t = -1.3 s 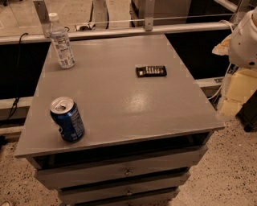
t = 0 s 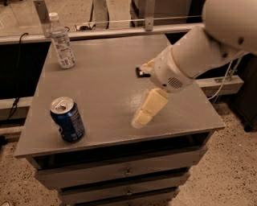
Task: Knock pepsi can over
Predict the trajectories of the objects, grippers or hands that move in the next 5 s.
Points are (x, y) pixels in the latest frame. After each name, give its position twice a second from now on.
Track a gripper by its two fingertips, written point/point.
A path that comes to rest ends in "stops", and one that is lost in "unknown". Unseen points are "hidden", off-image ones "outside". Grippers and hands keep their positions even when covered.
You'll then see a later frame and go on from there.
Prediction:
blue pepsi can: (67, 120) (67, 120) (67, 120) (67, 117) (73, 106) (98, 86) (107, 80) (109, 83) (105, 87) (103, 90) (98, 93)
robot gripper with yellow fingers: (136, 125)/(141, 68) (102, 134)/(110, 79) (76, 143)/(86, 89) (60, 135)/(71, 102) (62, 120)/(73, 97) (89, 100)/(98, 77) (101, 96)/(107, 73) (105, 98)/(109, 76) (102, 103)/(106, 81) (100, 107)/(104, 80) (96, 114)/(102, 74)

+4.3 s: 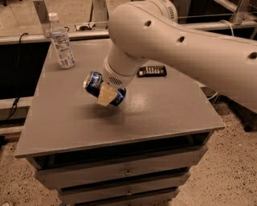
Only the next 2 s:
blue pepsi can: (104, 89) (100, 92) (97, 94) (95, 96) (93, 98)
robot gripper with yellow fingers: (101, 105)/(104, 82) (97, 112)/(102, 76) (106, 110)/(113, 68) (120, 104)/(131, 61) (134, 98)/(149, 53)

